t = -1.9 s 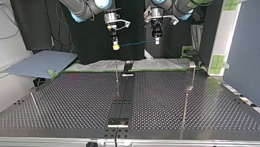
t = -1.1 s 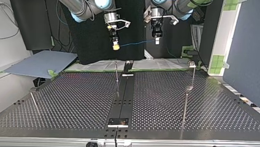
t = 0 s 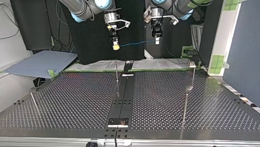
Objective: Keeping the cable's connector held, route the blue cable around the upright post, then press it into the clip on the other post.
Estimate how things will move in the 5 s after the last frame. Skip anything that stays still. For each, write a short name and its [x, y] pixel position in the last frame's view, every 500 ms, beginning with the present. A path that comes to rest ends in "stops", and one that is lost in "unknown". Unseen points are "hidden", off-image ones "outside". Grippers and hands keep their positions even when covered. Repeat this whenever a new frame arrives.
blue cable: [153, 41] [153, 41] [154, 41] [154, 39] [154, 39] [153, 40] [156, 45] [160, 56] [166, 66] [177, 76] [181, 86]
robot's left gripper: [156, 43] [157, 43] [157, 43] [158, 40] [158, 39] [157, 40] [160, 46] [164, 60] [173, 71] [191, 81] [200, 95]
robot's right gripper: [116, 47] [116, 47] [119, 41] [119, 39] [119, 39] [115, 42] [119, 51] [123, 62] [122, 72] [124, 76] [128, 84]

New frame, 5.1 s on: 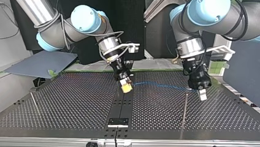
blue cable: [181, 88] [185, 104] [186, 108] [182, 111] [181, 112] [180, 109] [177, 103] [172, 97] [171, 96] [169, 94] [167, 93]
robot's left gripper: [203, 98] [210, 114] [217, 118] [207, 117] [203, 113] [198, 109] [191, 103] [184, 98] stops
robot's right gripper: [128, 87] [129, 100] [133, 98] [135, 97] [138, 91] [138, 86] [137, 79] [135, 71] [133, 64] [131, 59] [127, 53]

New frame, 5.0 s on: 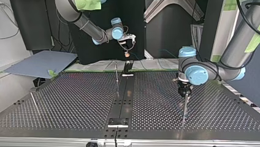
blue cable: [167, 93] [165, 93] [162, 93] [160, 92] [158, 92] stops
robot's left gripper: [184, 98] [184, 98] [184, 98] [185, 98] [183, 96] [182, 95] [183, 93] [189, 94] [197, 90] [196, 91] [193, 88]
robot's right gripper: [127, 53] [121, 48] [117, 48] [111, 51] [107, 49] [105, 41] stops

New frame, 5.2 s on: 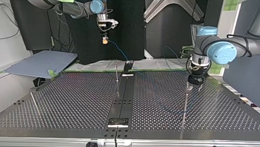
robot's left gripper: [194, 88] [195, 86] [204, 84] [207, 79] [192, 83] [183, 84] [188, 87] [191, 90] [192, 89] [194, 88] [184, 88]

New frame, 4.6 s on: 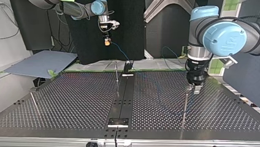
robot's left gripper: [194, 88] [179, 89] [158, 94] [152, 91] [159, 94] [159, 99] [158, 101] [162, 101] [159, 95] [159, 93] [156, 85]

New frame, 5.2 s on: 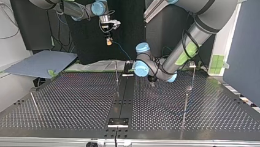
blue cable: [160, 91] [160, 90] [161, 89] [163, 87] [164, 83] [164, 82] [163, 82] [163, 82] stops
robot's left gripper: [154, 82] [148, 77] [141, 71] [140, 62] [136, 57] [132, 55] [130, 55] [128, 55] [127, 55] [126, 57] [125, 59]
robot's right gripper: [110, 42] [110, 42] [110, 42] [110, 42] [109, 42] [108, 42] [107, 43] [105, 43] [104, 43] [104, 43] [100, 48]

